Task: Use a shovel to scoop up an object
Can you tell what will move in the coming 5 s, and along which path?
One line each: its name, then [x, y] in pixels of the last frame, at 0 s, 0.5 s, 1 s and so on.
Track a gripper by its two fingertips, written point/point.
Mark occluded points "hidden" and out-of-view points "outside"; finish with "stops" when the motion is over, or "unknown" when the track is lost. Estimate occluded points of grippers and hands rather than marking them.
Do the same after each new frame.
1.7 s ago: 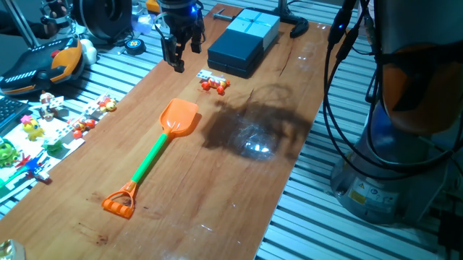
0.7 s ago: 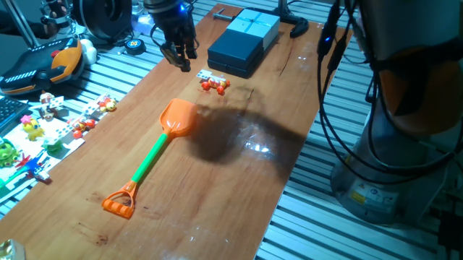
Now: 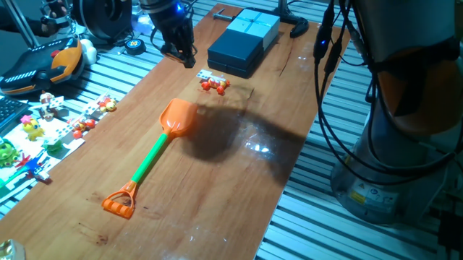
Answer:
gripper: [190, 68]/[190, 68] [190, 68]/[190, 68] [190, 68]/[190, 68] [190, 68]/[190, 68] [183, 72]/[183, 72] [164, 88]/[164, 88] [152, 110]/[152, 110] [144, 128]/[144, 128] [144, 129]/[144, 129] [143, 131]/[143, 131] [132, 138]/[146, 139]

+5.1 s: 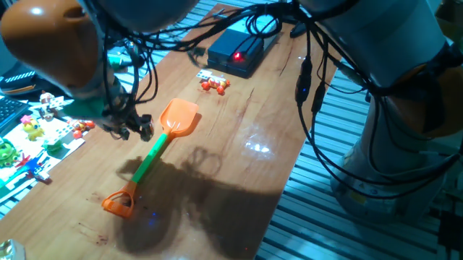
orange toy shovel with green shaft: [154, 152] [154, 152] [154, 152] [154, 152] [154, 152] [155, 153] [152, 148] [152, 140] [156, 132] [167, 124] [177, 122]
gripper: [130, 139]/[147, 141] [131, 147]/[150, 149] [137, 153]/[156, 156] [139, 158]/[158, 161] [143, 159]/[159, 162] [146, 160]/[158, 162] [148, 159]/[155, 160] [147, 148]/[153, 149] [151, 138]/[157, 139] [162, 131]/[168, 132] [175, 129]/[181, 130]

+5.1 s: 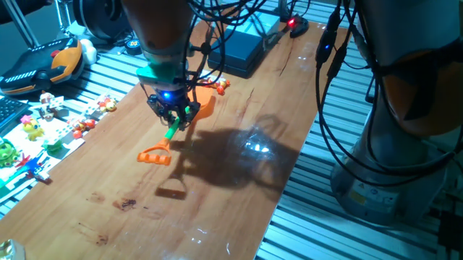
orange toy shovel with green shaft: [179, 121] [178, 122] [178, 122] [181, 118] [187, 115] [193, 112] [197, 107] [201, 103] [203, 103] [204, 102] [201, 103]
small red and yellow toy with checkered tag: [214, 83] [214, 83] [214, 83] [214, 83] [214, 83] [215, 82] [218, 79] [217, 77] [216, 77] [214, 76] [209, 75]
gripper: [175, 129]/[181, 130] [173, 129]/[179, 130] [173, 129]/[179, 130] [177, 122]/[182, 123] [181, 122]/[187, 123] [189, 119]/[195, 120] [192, 113]/[198, 114] [196, 109]/[201, 110] [199, 108]/[204, 109] stops

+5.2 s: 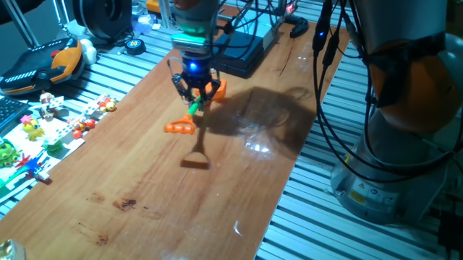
orange toy shovel with green shaft: [198, 105] [189, 106] [181, 107] [177, 107] [175, 107] [174, 107] [174, 106] [176, 105] [182, 104] [183, 106] [176, 110]
gripper: [195, 110]/[201, 111] [185, 113]/[190, 114] [177, 113]/[183, 115] [169, 115]/[175, 117] [165, 113]/[171, 115] [165, 113]/[171, 115] [170, 111]/[175, 113] [172, 110]/[177, 112] [176, 109]/[181, 111] [178, 111]/[184, 113] [172, 115]/[177, 117]

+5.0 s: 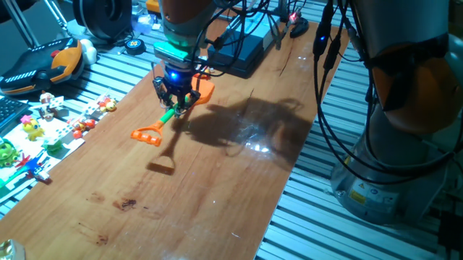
orange toy shovel with green shaft: [176, 110] [169, 112] [165, 108] [168, 103] [172, 99] [172, 100] [167, 105] [169, 101] [174, 99] [179, 97] [182, 97]
gripper: [170, 116]/[175, 118] [163, 118]/[169, 120] [161, 115]/[167, 115] [164, 109]/[170, 110] [170, 105]/[176, 106] [168, 108]/[173, 109] [164, 111]/[170, 112] [167, 106]/[173, 107] [174, 102]/[180, 103] [176, 103]/[182, 104] [178, 104]/[184, 105]

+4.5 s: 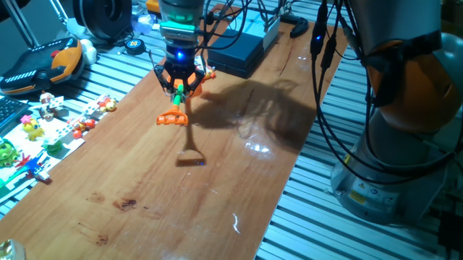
orange toy shovel with green shaft: [179, 97] [182, 97] [185, 98] [188, 98] [193, 102] [192, 104] [184, 107] [175, 110] [170, 112] [168, 111] [169, 106]
gripper: [176, 103]/[182, 104] [177, 104]/[183, 105] [180, 105]/[186, 106] [184, 107]/[190, 108] [189, 110]/[195, 111] [192, 111]/[198, 112] [181, 113]/[186, 114] [170, 116]/[175, 117] [167, 116]/[172, 118] [163, 116]/[168, 119] [163, 113]/[167, 115]

